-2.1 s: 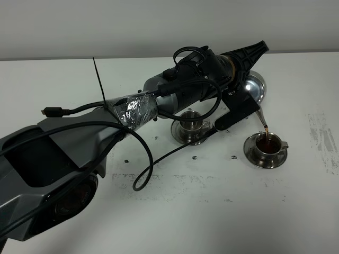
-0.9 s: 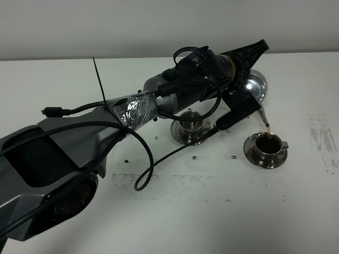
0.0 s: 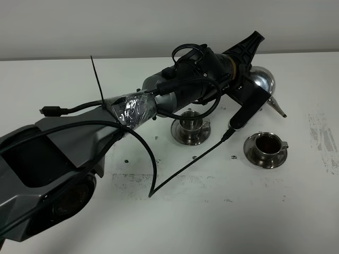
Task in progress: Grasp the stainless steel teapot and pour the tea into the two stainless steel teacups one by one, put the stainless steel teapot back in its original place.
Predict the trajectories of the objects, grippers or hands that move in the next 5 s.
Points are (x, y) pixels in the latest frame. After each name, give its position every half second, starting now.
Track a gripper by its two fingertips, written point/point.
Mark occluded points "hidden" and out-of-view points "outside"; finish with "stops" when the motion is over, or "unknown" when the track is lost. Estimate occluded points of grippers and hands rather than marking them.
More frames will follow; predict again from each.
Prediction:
stainless steel teapot: (253, 86) (255, 81) (253, 83) (248, 87) (242, 91) (237, 95) (206, 84) (182, 63) (160, 77) (148, 103) (134, 102)
black robot gripper: (235, 75)/(231, 79) (232, 80)/(232, 85) (230, 89)/(233, 93) (225, 94)/(228, 98) (219, 98)/(223, 102) (214, 103)/(217, 107) (180, 94)/(184, 98) (154, 75)/(157, 80) (131, 86)/(135, 91) (120, 106)/(121, 111) (107, 103)/(109, 109)

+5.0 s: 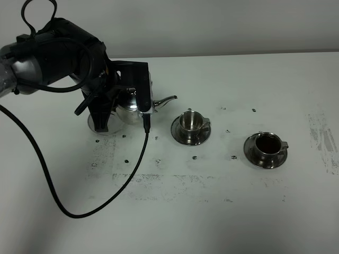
stainless steel teapot: (133, 102) (136, 101) (143, 99) (148, 97) (152, 95) (157, 93) (156, 94) (160, 93) stops
black robot gripper: (106, 103)/(108, 108) (112, 100)/(112, 106) (119, 95)/(118, 100) (126, 91)/(124, 96) (131, 88)/(130, 93) (137, 85)/(135, 89) (138, 83)/(135, 88) (143, 81)/(139, 86) (144, 79)/(140, 83) stops

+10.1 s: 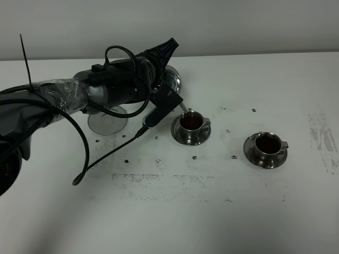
stainless steel teapot: (162, 86) (162, 86) (162, 86) (162, 86) (168, 81) (177, 74) (170, 88) (161, 105) (152, 110) (142, 103) (113, 96)
black robot gripper: (147, 75)/(143, 78) (147, 75)/(143, 78) (147, 75)/(143, 78) (147, 75)/(143, 78) (150, 72)/(147, 75) (155, 67)/(153, 71) (149, 89)/(149, 93) (141, 115)/(144, 118) (132, 124)/(136, 128) (123, 117)/(127, 120) (95, 110)/(99, 113)

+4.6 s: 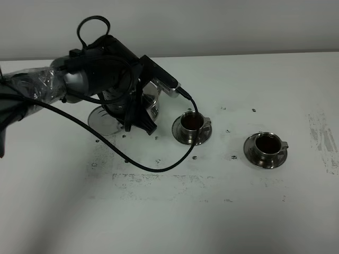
stainless steel teapot: (141, 102) (110, 96) (102, 102) (106, 104) (107, 107) stops
black robot gripper: (122, 116)/(126, 119) (92, 110)/(96, 112) (85, 115)/(90, 118) (91, 117)/(95, 120) (92, 120)/(97, 122) (91, 120)/(99, 123) (89, 119)/(101, 124) (82, 113)/(101, 119) (63, 99)/(85, 105) (10, 100)/(35, 106) outside

